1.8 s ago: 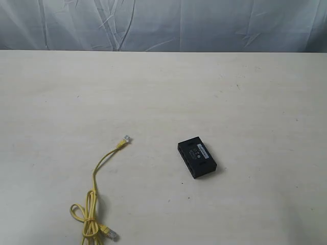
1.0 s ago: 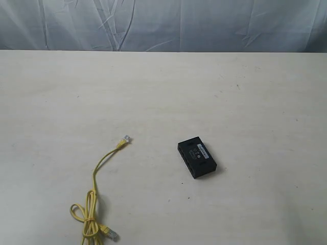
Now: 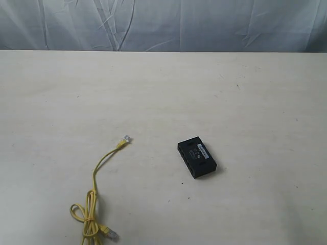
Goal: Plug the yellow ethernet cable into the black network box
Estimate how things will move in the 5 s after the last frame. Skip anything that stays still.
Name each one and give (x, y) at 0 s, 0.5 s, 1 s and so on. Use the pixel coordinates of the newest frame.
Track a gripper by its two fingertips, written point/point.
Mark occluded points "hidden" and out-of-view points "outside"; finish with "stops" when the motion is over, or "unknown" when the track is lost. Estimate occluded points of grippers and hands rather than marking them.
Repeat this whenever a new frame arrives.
yellow ethernet cable: (94, 205) (94, 205) (94, 205) (94, 205) (91, 205) (73, 205) (80, 205) (80, 205) (82, 205) (93, 205) (102, 205)
robot's left gripper: outside (22, 132)/(22, 133) (109, 145)/(110, 145) (103, 146)/(114, 155) (107, 156)/(109, 158) (104, 160)/(104, 162) (122, 163)/(122, 165) (122, 163)/(123, 165) (123, 163)/(123, 164) (138, 168)/(138, 169) (149, 163)/(150, 164)
robot's right gripper: outside outside outside outside outside outside outside outside outside outside (216, 137)/(216, 137)

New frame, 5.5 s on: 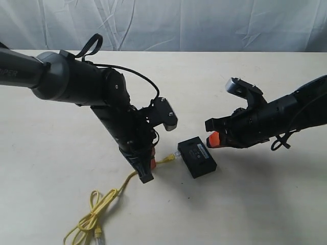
yellow ethernet cable: (106, 205) (107, 203) (109, 204) (111, 206) (112, 206) (111, 205) (111, 205) (112, 204) (114, 203) (116, 202) (117, 202)
robot's left gripper: (153, 167)/(153, 169) (152, 169)/(153, 170) (150, 177)/(150, 179) (157, 170)/(158, 171) (156, 169)/(157, 171) (154, 170)/(154, 171) (156, 166)/(156, 168) (159, 168)/(160, 169) (162, 165)/(162, 167) stops

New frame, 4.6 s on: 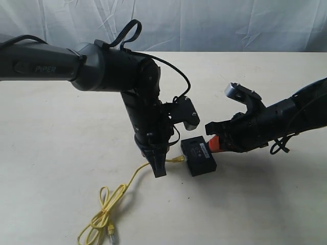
robot's left gripper: (162, 164)/(163, 165) (162, 163)/(162, 165) (145, 132)/(148, 142) outside outside outside stops
robot's right gripper: (205, 149)/(205, 149) (205, 148)/(205, 148) (210, 136)/(210, 136) (298, 103)/(299, 103) outside outside outside outside outside outside outside

